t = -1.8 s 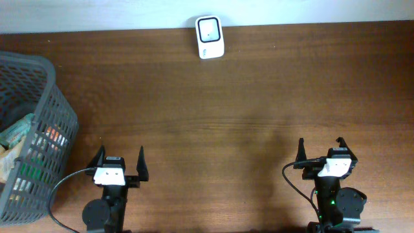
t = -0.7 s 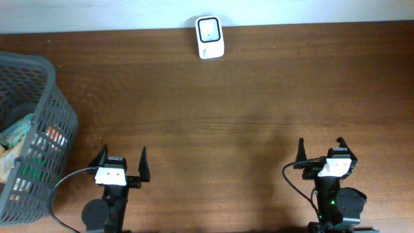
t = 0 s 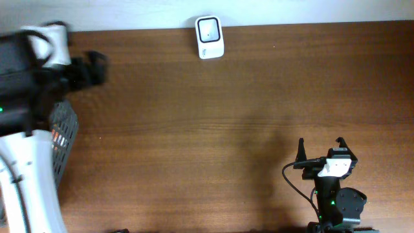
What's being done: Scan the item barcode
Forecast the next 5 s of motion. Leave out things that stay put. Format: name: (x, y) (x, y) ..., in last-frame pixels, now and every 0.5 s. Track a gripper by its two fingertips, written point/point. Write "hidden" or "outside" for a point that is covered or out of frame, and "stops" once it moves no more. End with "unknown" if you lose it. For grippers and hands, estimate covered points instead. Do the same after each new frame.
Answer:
green-lidded jar: hidden (30, 172) (36, 173) (39, 175) hidden hidden hidden (206, 126) (208, 125) stops
robot's left gripper: (82, 67)/(117, 62) outside/(10, 148) (25, 185)/(44, 154) (27, 186)/(44, 161) (33, 200)/(54, 170) (15, 185)/(35, 158) (61, 60)/(95, 43) (175, 93)/(203, 95) (162, 69)/(192, 73) (135, 44)/(171, 43) (107, 30)/(146, 29)

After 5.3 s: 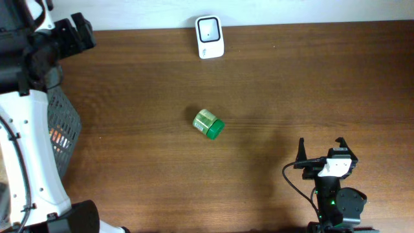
white tube with gold cap: hidden hidden (34, 162) (34, 162) (37, 161) (34, 170) (108, 129) (159, 112) (169, 126) stops
beige pouch: (12, 162) hidden hidden (12, 162) hidden hidden hidden (12, 176) (12, 176) (12, 176) hidden
robot's left gripper: (53, 40)/(91, 26) (49, 48)/(86, 32) outside/(19, 64) outside/(11, 134) (10, 176)/(36, 160) (31, 165)/(31, 165) (46, 54)/(47, 54) (167, 119)/(167, 119) (146, 68)/(166, 65) outside outside/(12, 175)

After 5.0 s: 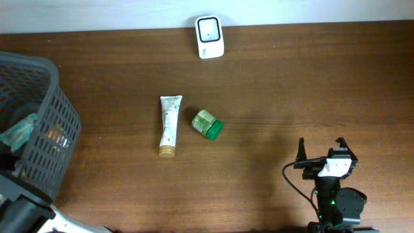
green-lidded jar: (208, 125) (208, 125) (208, 125) (213, 126) (221, 128) stops
white tube with gold cap: (169, 126) (169, 126) (169, 126) (182, 127) (201, 128) stops
beige pouch: hidden hidden (98, 60) (161, 115) (180, 119) stops
robot's left gripper: outside/(12, 175) (8, 145)/(8, 145) (86, 60)/(86, 60) (156, 120)/(156, 120) (170, 93)/(180, 94) (108, 18)/(126, 20) (41, 34)/(59, 29) (15, 56)/(33, 48) outside outside (38, 136)/(49, 128)

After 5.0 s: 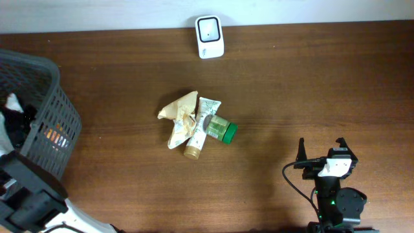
small orange pack: (56, 137) (59, 132) (55, 134) (54, 135) (54, 135) (87, 104) (128, 66) (200, 70) (219, 91) (226, 100) (233, 109)
robot's left gripper: (38, 136)/(49, 128) (61, 140)/(63, 138) (52, 136)/(54, 135) (52, 136)/(53, 136) (52, 137)/(53, 136) (49, 139)/(54, 136) outside (202, 81)/(202, 81) (211, 92)/(211, 92) (217, 103)/(217, 103) (207, 77)/(223, 80)

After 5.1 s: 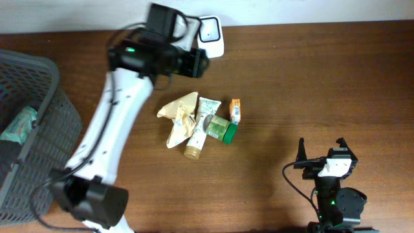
teal wipes packet: (19, 126) (19, 126) hidden (19, 126) (21, 124) (22, 125) (19, 118) (16, 106) (53, 108) (117, 121) (154, 129)
robot's left gripper: (191, 60)/(210, 64) (94, 41)/(114, 38) (60, 50)/(81, 44) outside/(13, 89) (14, 128)/(36, 123) (25, 133)/(25, 133) (16, 130)/(36, 131) (23, 126)/(27, 127) outside (152, 107)/(154, 108) (150, 120)/(179, 120)

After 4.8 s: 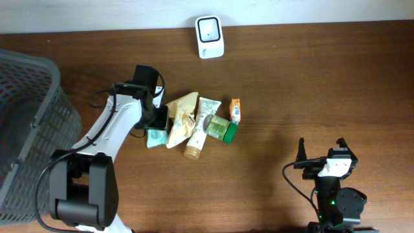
green-lidded jar: (221, 129) (223, 129) (223, 129) (223, 129) (223, 129) (223, 129) (223, 129) (222, 130) (223, 131) (235, 144) (248, 158)
gray plastic basket: (31, 136) (31, 136) (28, 135) (21, 131) stops
robot's left gripper: (150, 125)/(163, 125) (127, 67)/(161, 67) (67, 75)/(104, 77) (46, 67)/(84, 70) (73, 61)/(106, 61) stops
robot's right gripper: (302, 140)/(338, 139) (302, 140)/(338, 139) (302, 140)/(338, 139) (302, 140)/(338, 139) (302, 140)/(338, 139) (294, 135)/(328, 130) (279, 104)/(304, 105) (226, 123)/(249, 122) (222, 128)/(242, 132) (217, 131)/(229, 135) (227, 135)/(244, 135)

